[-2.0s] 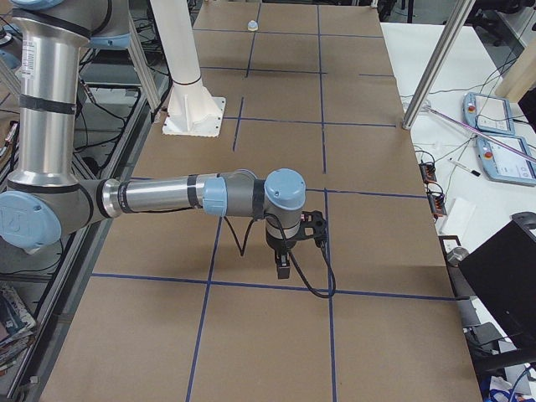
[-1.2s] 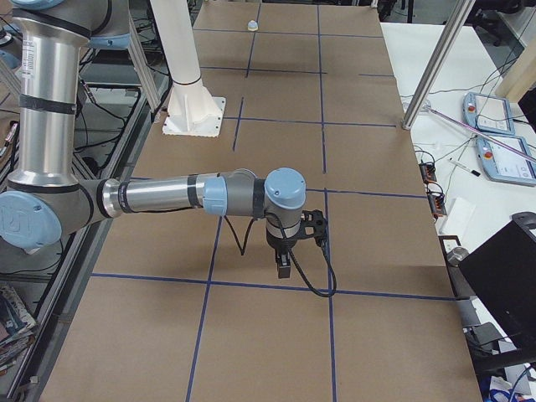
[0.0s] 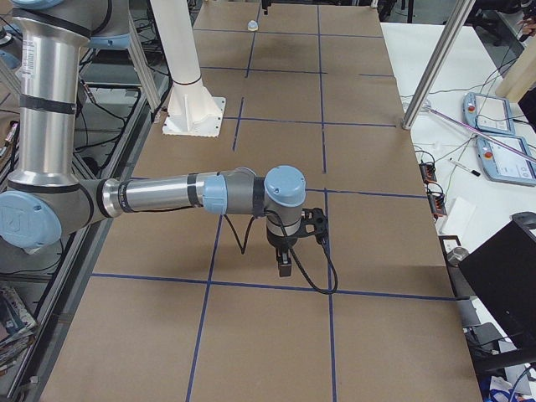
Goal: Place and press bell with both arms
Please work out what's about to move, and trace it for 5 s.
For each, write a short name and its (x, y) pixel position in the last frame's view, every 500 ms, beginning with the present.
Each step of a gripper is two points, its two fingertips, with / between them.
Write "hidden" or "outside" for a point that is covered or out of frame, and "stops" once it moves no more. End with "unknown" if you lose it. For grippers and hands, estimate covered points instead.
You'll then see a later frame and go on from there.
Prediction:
small white bell: (253, 26) (253, 26) (253, 26) (253, 26) (255, 26) (268, 25) (286, 23) (302, 39) (306, 74) (307, 95) (306, 110)
robot's left gripper: (267, 9)/(264, 16) (258, 18)/(254, 25) (254, 22)/(250, 29) (254, 24)/(249, 31) (254, 27)/(251, 31) (265, 23)/(261, 28) (283, 24)/(281, 29) (301, 32)/(300, 38) (303, 69)/(304, 76) (309, 96)/(310, 104) (304, 106)/(305, 115)

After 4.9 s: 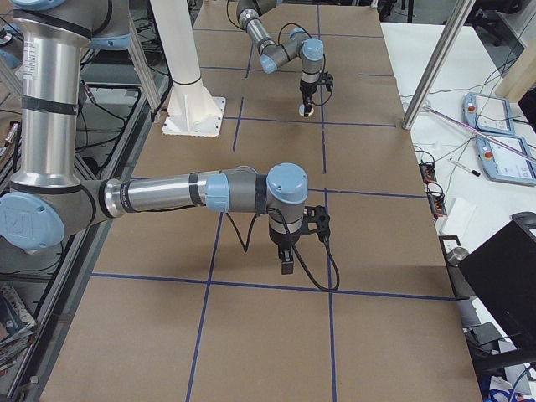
robot's left gripper: (304, 106)/(305, 115) (304, 111)/(305, 119) (304, 113)/(305, 122) (307, 104)/(308, 116) (315, 77)/(314, 88) (318, 46)/(315, 56) (320, 19)/(317, 28) (320, 14)/(316, 22) stops
robot's right gripper: (282, 240)/(286, 269) (282, 240)/(285, 269) (282, 240)/(285, 269) (284, 236)/(288, 264) (301, 206)/(306, 232) (313, 155)/(318, 176) (308, 116)/(309, 132) (309, 106)/(309, 117) (306, 116)/(306, 117) stops

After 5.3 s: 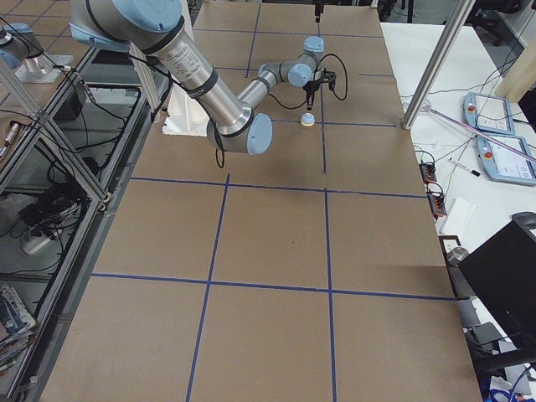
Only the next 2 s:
robot's left gripper: (320, 14)/(317, 22) (319, 15)/(316, 23) (312, 11)/(308, 19) outside/(300, 4) outside/(291, 2)
robot's right gripper: (308, 111)/(308, 111) (320, 105)/(320, 107) (340, 124)/(341, 140) (344, 178)/(350, 199) (317, 237)/(322, 264)

